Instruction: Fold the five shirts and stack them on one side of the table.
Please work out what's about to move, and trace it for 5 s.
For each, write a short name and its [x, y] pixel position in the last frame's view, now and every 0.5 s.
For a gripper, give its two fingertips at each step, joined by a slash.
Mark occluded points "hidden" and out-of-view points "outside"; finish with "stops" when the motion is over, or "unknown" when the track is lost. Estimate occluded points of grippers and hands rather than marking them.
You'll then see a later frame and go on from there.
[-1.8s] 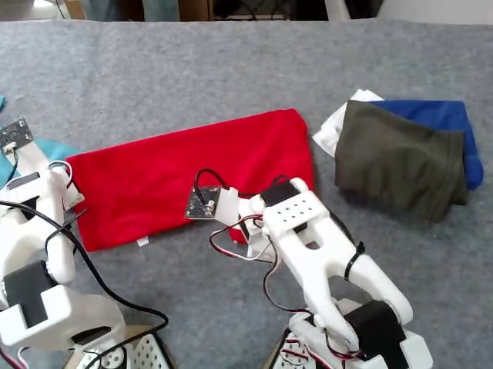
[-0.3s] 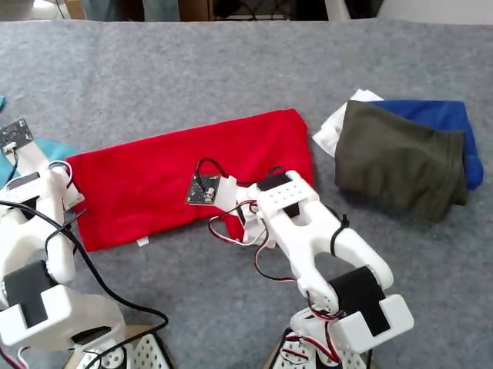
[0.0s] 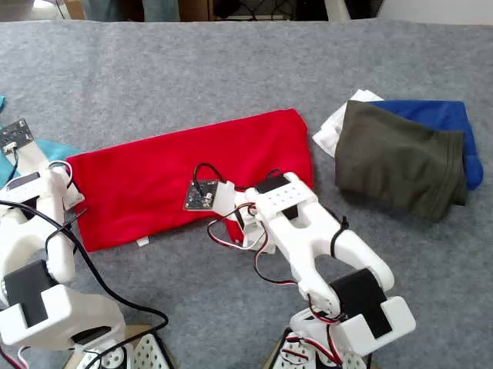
right gripper: [246, 242]/[236, 223] [241, 241]/[234, 229] [240, 238]/[236, 231] [249, 211]/[246, 205] [253, 188]/[250, 183] [248, 172]/[244, 167] [243, 156]/[238, 152] [238, 149]/[230, 141] [233, 144]/[221, 132] [227, 162]/[215, 148] [224, 177]/[212, 163]

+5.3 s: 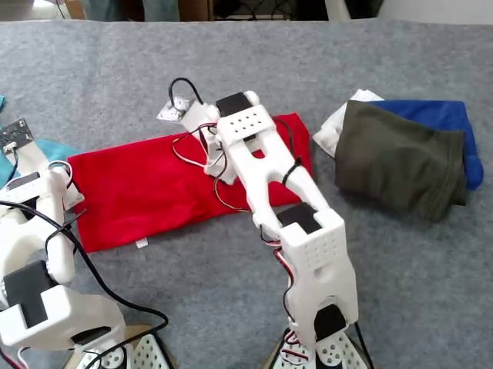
left gripper: [63, 206]/[74, 198] [63, 206]/[74, 198] [63, 206]/[74, 198] [63, 206]/[74, 198] [62, 199]/[75, 192] [47, 191]/[74, 184] [48, 198]/[83, 191] [57, 203]/[90, 200] [66, 204]/[92, 205] [75, 201]/[91, 200] [83, 197]/[89, 195]
right gripper: [223, 179]/[212, 165] [229, 173]/[217, 160] [234, 168]/[223, 155] [225, 188]/[213, 173] [245, 141]/[233, 129] [307, 195]/[297, 182] [316, 257]/[308, 245] [313, 273]/[305, 261] stops

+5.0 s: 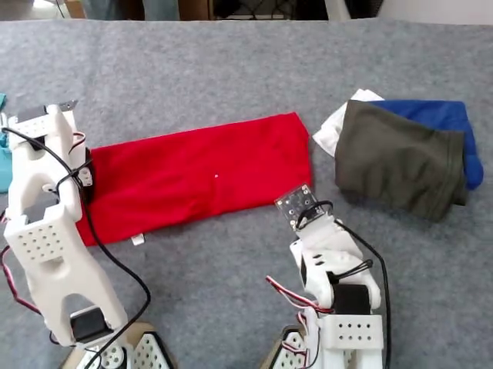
red shirt: [190, 177] [209, 169] [235, 166] [251, 165] [258, 162] [261, 165] [262, 171] stops
left gripper: [83, 197]/[89, 195] [136, 168]/[141, 167] [216, 146]/[222, 147] [275, 156]/[280, 158] [302, 158]/[308, 158] [306, 159]/[336, 158] [178, 116]/[198, 114] [123, 137]/[133, 136] [143, 140]/[150, 138] [175, 134]/[183, 133] [144, 132]/[151, 131]
right gripper: [312, 274]/[304, 262] [350, 254]/[341, 242] [401, 215]/[391, 204] [424, 211]/[414, 200] [424, 211]/[414, 200] [418, 206]/[408, 194] [367, 142]/[357, 131] [314, 127]/[304, 115] [297, 129]/[288, 117] [292, 126]/[283, 114] [274, 137]/[265, 124]

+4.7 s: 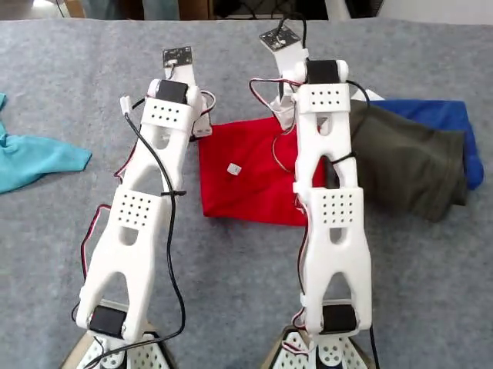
red shirt: [262, 171] [262, 171] [262, 171] [262, 171] [262, 171] [262, 171] [262, 171] [262, 171] [262, 171] [261, 171] [251, 167]
left gripper: [187, 139]/[194, 138] [115, 128]/[122, 125] [115, 128]/[122, 125] [116, 128]/[124, 125] [118, 128]/[126, 125] [118, 128]/[126, 125] [165, 124]/[173, 123] [200, 128]/[209, 128] [188, 141]/[195, 140] [199, 142]/[206, 142] [190, 139]/[199, 138]
right gripper: [290, 128]/[280, 116] [263, 143]/[254, 130] [274, 157]/[264, 148] [294, 168]/[284, 156] [313, 179]/[304, 165] [321, 209]/[311, 199] [341, 211]/[332, 199] [357, 206]/[350, 191] [356, 213]/[349, 198] stops

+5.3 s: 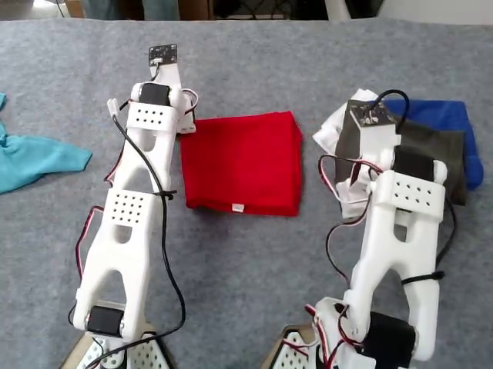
red shirt: [242, 164] [242, 164] [242, 164] [242, 163] [243, 162] [242, 157] [261, 143] [319, 130] [364, 131] [387, 137] [410, 143]
left gripper: [177, 135]/[188, 134] [168, 127]/[183, 124] [136, 134]/[157, 131] [127, 135]/[149, 132] [127, 135]/[149, 133] [127, 135]/[149, 133] [125, 136]/[146, 133] stops
right gripper: [354, 213]/[347, 198] [314, 194]/[307, 174] [289, 180]/[280, 160] [279, 175]/[270, 160] [275, 171]/[271, 164] [274, 157]/[270, 151] [292, 133]/[289, 127] [351, 118]/[348, 112] [400, 122]/[397, 115] [430, 131]/[428, 125] [460, 140]/[458, 134]

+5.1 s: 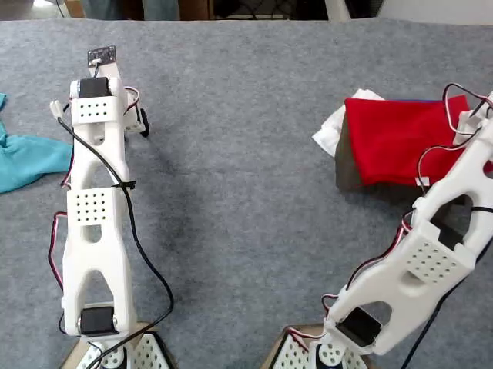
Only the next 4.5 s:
turquoise printed shirt: [32, 158] [32, 158] [32, 158] [31, 157] [47, 169] [78, 195] [86, 206] stops
left gripper: [125, 138]/[146, 136] [69, 152]/[90, 146] [10, 166]/[29, 156] [18, 158]/[29, 151] [74, 179]/[81, 175] [150, 232]/[165, 219] [81, 250]/[105, 227] [29, 257]/[45, 245] [48, 272]/[62, 260] outside
right gripper: [468, 142]/[466, 136] [445, 131]/[444, 118] [421, 119]/[420, 98] [422, 111]/[421, 89] [422, 107]/[421, 85] [405, 107]/[403, 85] [289, 129]/[281, 110] [167, 185]/[152, 170] [131, 212]/[117, 200] [127, 204]/[118, 193]

